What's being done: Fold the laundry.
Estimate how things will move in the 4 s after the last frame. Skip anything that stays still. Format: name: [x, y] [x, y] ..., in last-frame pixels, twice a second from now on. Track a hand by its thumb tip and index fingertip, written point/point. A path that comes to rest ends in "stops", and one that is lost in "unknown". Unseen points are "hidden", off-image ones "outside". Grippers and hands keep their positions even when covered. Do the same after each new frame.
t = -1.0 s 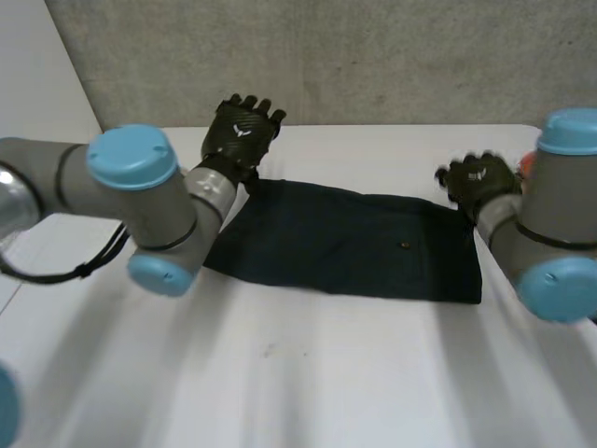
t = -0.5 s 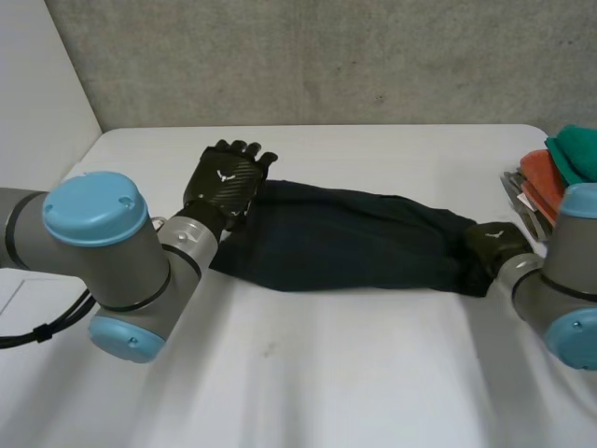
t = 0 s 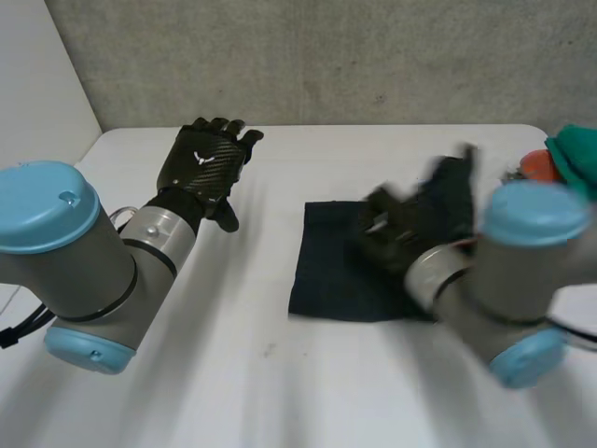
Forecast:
dark shorts: [381, 248] [351, 254] [349, 254] [347, 254] [345, 255] [411, 169] [533, 93] [578, 143] [580, 138]
left robot hand: [232, 227]/[259, 134] [282, 177]/[306, 77] [301, 192]/[339, 90] [320, 207]/[372, 102] [340, 222]/[405, 114] [336, 196]/[401, 80] [336, 172]/[403, 44] [344, 185]/[410, 57] [364, 161]/[437, 12]
right robot hand: [366, 241]/[378, 194] [403, 218]/[383, 120] [386, 226]/[381, 153] [369, 235]/[378, 186] [353, 243]/[376, 219] [426, 165]/[432, 135] [528, 56]/[519, 24] outside outside

